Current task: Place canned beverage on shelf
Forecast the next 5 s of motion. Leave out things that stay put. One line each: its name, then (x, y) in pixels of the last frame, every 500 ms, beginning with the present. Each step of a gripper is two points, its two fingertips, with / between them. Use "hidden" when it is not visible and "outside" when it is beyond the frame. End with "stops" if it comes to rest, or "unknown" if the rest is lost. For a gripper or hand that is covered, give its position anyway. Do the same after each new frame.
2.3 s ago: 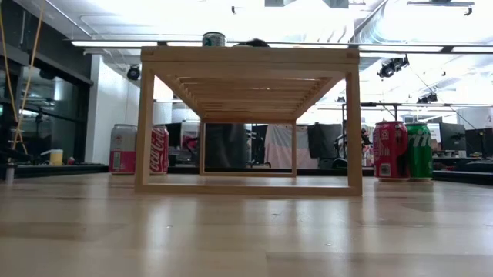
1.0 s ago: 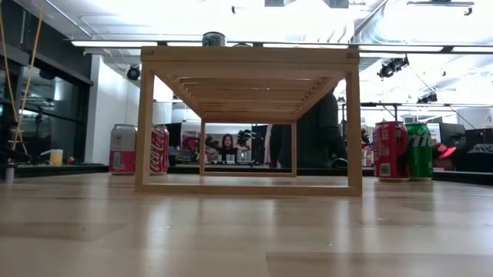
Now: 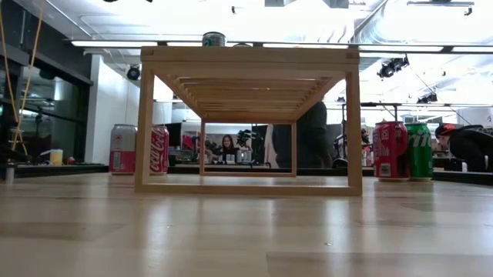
silver and green can: hidden (270, 22) (257, 29) (247, 42) (246, 48) (245, 49) (244, 55) stops
robot's right gripper: outside outside (239, 12)/(251, 23) (229, 40)/(243, 49) (231, 44)/(247, 52) (230, 43)/(248, 52) (230, 42)/(248, 51) (227, 8)/(243, 19) outside/(286, 1) outside outside

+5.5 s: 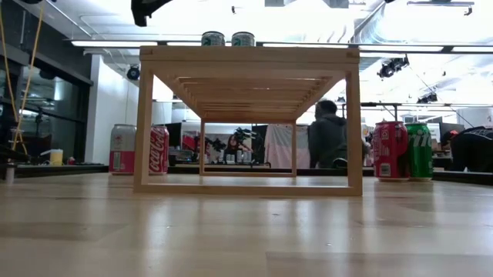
red Coca-Cola can: (155, 150) (155, 150) (155, 150) (155, 150) (155, 150) (155, 150) (157, 150) (149, 115) (139, 71) (153, 35) (191, 31)
robot's left gripper: outside outside (151, 65)/(173, 42) (143, 113)/(169, 102) (147, 120)/(172, 119) (146, 133)/(170, 134) (146, 139)/(168, 140) (143, 113)/(160, 114) (118, 65)/(136, 64) (135, 24)/(149, 4) (184, 26)/(193, 14)
robot's right gripper: outside outside outside outside outside/(323, 2) stops

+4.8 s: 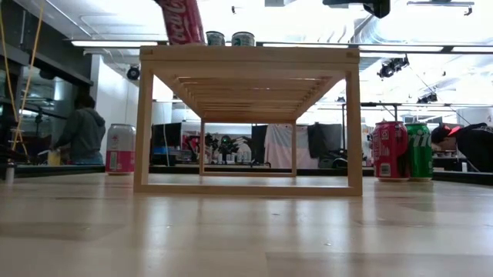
red Coca-Cola can: (183, 21) (203, 45) (207, 48) (208, 51) stops
robot's left gripper: (172, 15)/outside (198, 40)/(205, 31) (203, 43)/(209, 36) (206, 43)/(212, 35) (207, 38)/(214, 29) outside outside outside outside stops
robot's right gripper: outside/(323, 3) outside/(323, 3) outside/(324, 3) outside/(323, 3) outside/(324, 2) outside (358, 59)/(380, 66) (366, 115)/(393, 119) (369, 111)/(396, 114) (373, 115)/(400, 117) (372, 117)/(407, 119)

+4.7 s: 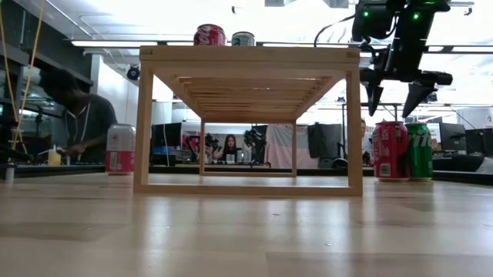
red Coca-Cola can: (391, 152) (391, 152) (391, 152) (366, 101) (326, 31) (268, 26) (253, 43) (249, 50) stops
robot's right gripper: (372, 116)/(402, 118) (370, 117)/(405, 120) (369, 135)/(406, 134) (373, 134)/(401, 133) (317, 2)/(333, 20) (259, 5)/(275, 18) (245, 31)/(261, 41) (240, 38)/(256, 48) (240, 35)/(259, 47) (294, 9)/(306, 20) outside/(361, 16)

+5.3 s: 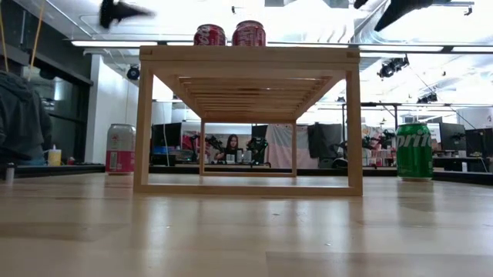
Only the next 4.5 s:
white and pink can: (120, 149) (120, 149) (120, 149) (120, 149) (119, 149) (117, 125) (127, 53) (150, 14) (179, 24) (202, 32)
robot's left gripper: (161, 8)/outside (97, 97)/(126, 93) (111, 116)/(138, 115) (114, 129)/(141, 129) (107, 139)/(135, 141) (108, 128)/(131, 128) (101, 51)/(119, 41) outside (198, 13)/outside (205, 29)/(208, 18)
robot's right gripper: (356, 11)/(375, 32) (353, 8)/(371, 31) (352, 8)/(370, 30) (351, 9)/(370, 30) (351, 9)/(370, 30) (350, 9)/(370, 30) (347, 6)/(366, 28) stops

